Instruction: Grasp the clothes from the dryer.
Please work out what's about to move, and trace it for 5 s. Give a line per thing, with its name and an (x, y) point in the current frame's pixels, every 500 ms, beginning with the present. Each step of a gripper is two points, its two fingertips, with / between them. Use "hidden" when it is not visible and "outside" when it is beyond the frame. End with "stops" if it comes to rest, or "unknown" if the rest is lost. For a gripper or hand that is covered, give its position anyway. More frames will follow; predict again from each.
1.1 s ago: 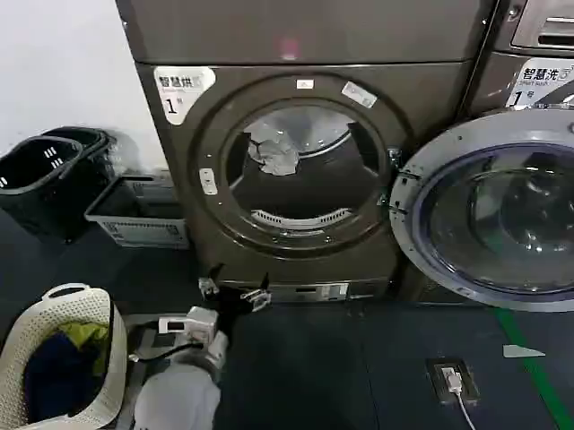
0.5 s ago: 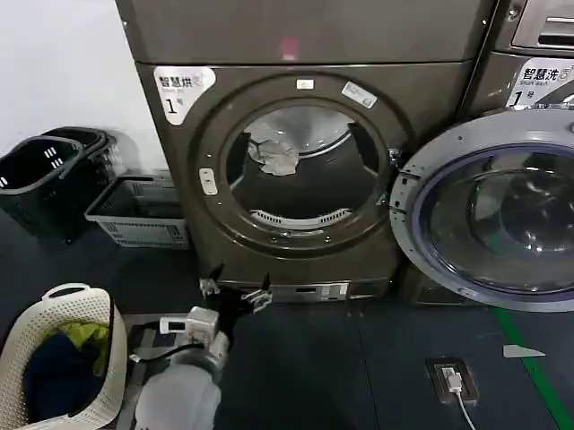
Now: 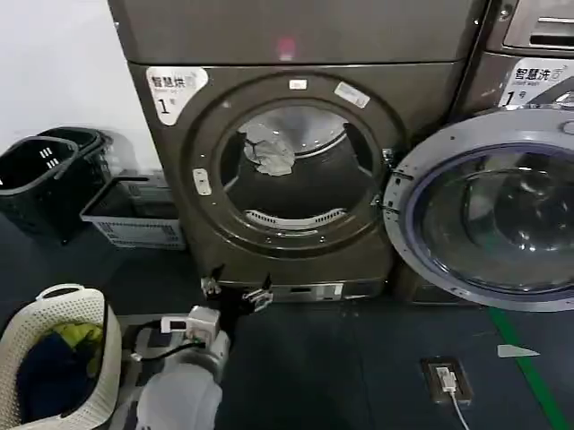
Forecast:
crumpled grey cloth: (269, 154) (260, 156) (250, 157) (239, 158) (230, 158) (230, 160) (230, 166) (228, 173) (225, 181) (221, 192) (216, 205)
robot gripper: (224, 264)/(270, 274) (224, 264)/(269, 274) (223, 263)/(268, 273) (222, 263)/(267, 273) (223, 263)/(268, 273) (220, 264)/(266, 273) (217, 263)/(262, 271) (217, 262)/(261, 271) (216, 264)/(261, 273) (214, 263)/(259, 272) (211, 261)/(256, 271)

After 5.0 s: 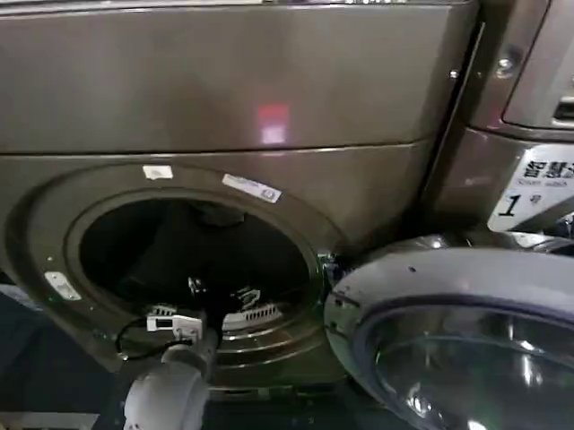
robot gripper: (211, 261)/(256, 271) (211, 262)/(256, 271) (208, 258)/(253, 268) (204, 241)/(246, 250) (200, 224)/(239, 232) (192, 210)/(230, 217) (177, 210)/(211, 216) (181, 216)/(207, 220) (186, 220)/(201, 223) (188, 217)/(194, 218) (198, 210)/(203, 211)

